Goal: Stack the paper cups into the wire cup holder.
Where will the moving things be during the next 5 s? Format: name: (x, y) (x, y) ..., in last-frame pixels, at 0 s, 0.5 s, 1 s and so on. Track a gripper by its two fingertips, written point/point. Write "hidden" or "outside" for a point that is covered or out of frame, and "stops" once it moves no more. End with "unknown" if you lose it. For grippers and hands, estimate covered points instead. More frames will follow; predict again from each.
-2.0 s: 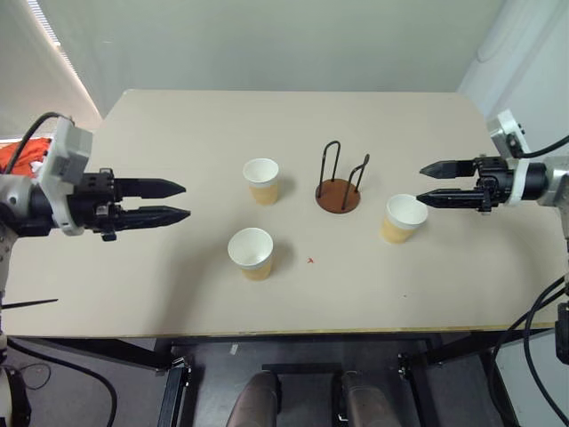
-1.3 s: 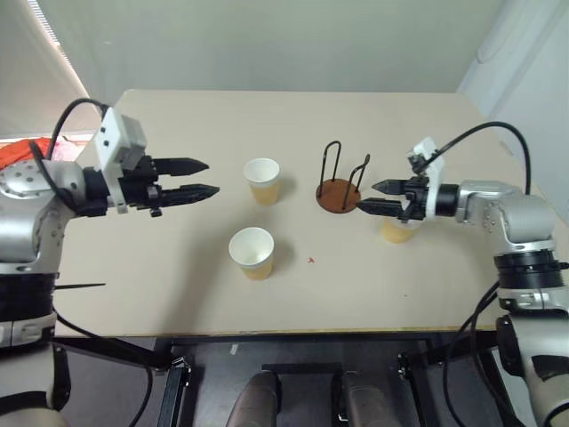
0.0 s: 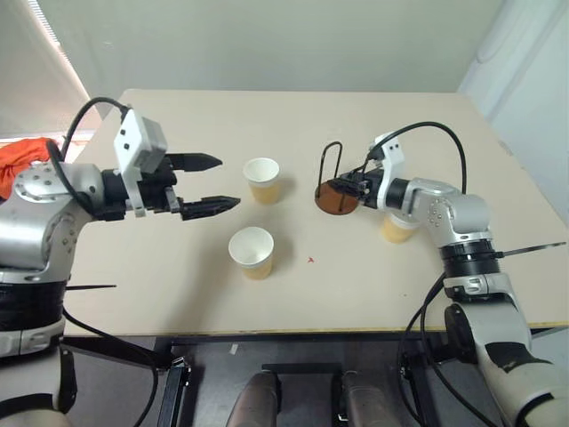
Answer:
wire cup holder with wooden base: (339, 182) (327, 213) (306, 235) (310, 247) stops
yellow and white paper cup: (403, 219) (403, 219) hidden (403, 219) (403, 219) (403, 219) (398, 205) (387, 172) (330, 193) (317, 238) (316, 242)
left gripper: (223, 162)/(241, 200) (225, 167)/(239, 207) (240, 189)/(244, 235) (237, 192)/(242, 238) (242, 184)/(246, 231) (257, 177)/(259, 228) (258, 182)/(260, 234) (250, 187)/(252, 238) (234, 196)/(238, 244) (231, 197)/(236, 246) (240, 223)/(238, 266)
right gripper: (335, 179)/(327, 182) (331, 197)/(327, 202) (315, 227)/(314, 233) (317, 238)/(314, 246) (351, 226)/(356, 263) (389, 207)/(394, 246) (398, 198)/(396, 227) (398, 174)/(386, 190) (344, 197)/(336, 215) (320, 210)/(333, 236) (310, 196)/(317, 232)

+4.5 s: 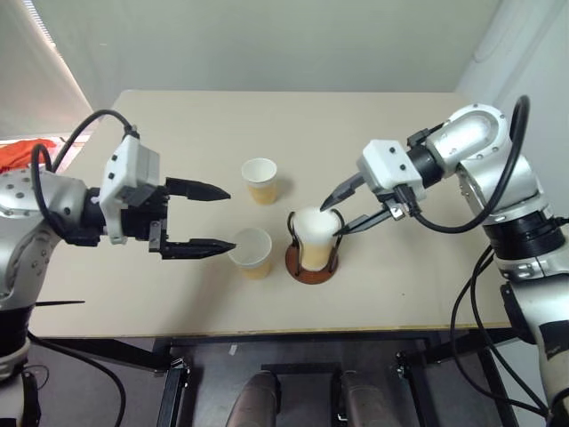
wire cup holder with wooden base: (314, 248) (314, 248) (314, 248) (315, 249) (319, 250) (322, 251) (333, 256) stops
yellow and white paper cup: (317, 238) (316, 242) (316, 245) (317, 247) (321, 248) (325, 249) (337, 254) stops
yellow and white paper cup: (251, 254) (250, 254) (250, 254) (263, 244) (300, 226) (325, 207) (333, 214) (340, 246) stops
yellow and white paper cup: (260, 181) (260, 181) (260, 181) (261, 181) (265, 182) (268, 183) (282, 181) stops
left gripper: (231, 197)/(236, 246) (240, 223)/(238, 266) (250, 250)/(239, 286) (263, 253)/(258, 278) (295, 233)/(294, 254) (317, 213)/(319, 230) (324, 222)/(324, 235) (349, 213)/(327, 232) (280, 158)/(275, 179) (282, 172)/(276, 192) (281, 183)/(277, 197)
right gripper: (320, 210)/(333, 236) (310, 196)/(317, 232) (301, 182)/(301, 228) (326, 181)/(319, 229) (398, 196)/(382, 240) (457, 206)/(431, 244) (469, 218)/(437, 250) (460, 220)/(430, 254) (390, 179)/(363, 213) (392, 181)/(361, 213) (398, 183)/(366, 215)

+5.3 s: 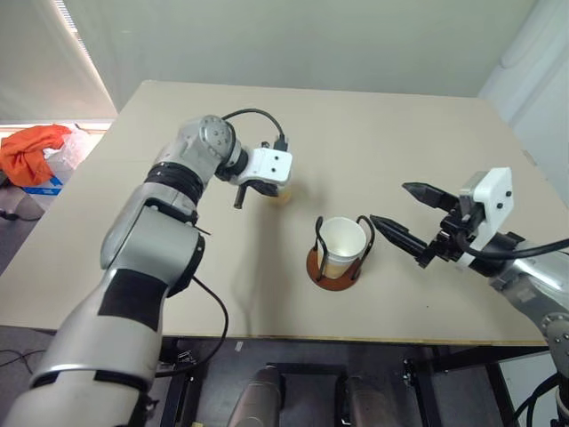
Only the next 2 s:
yellow and white paper cup: (277, 181) (337, 143) (338, 181) (339, 218) (340, 240)
left gripper: (281, 187)/(278, 196) (321, 148)/(326, 165) (325, 174)/(318, 194) (329, 201)/(311, 223) (337, 210)/(303, 241)
right gripper: (401, 185)/(369, 216) (445, 229)/(420, 270) (451, 227)/(425, 268) (458, 225)/(431, 266) (461, 222)/(433, 263)

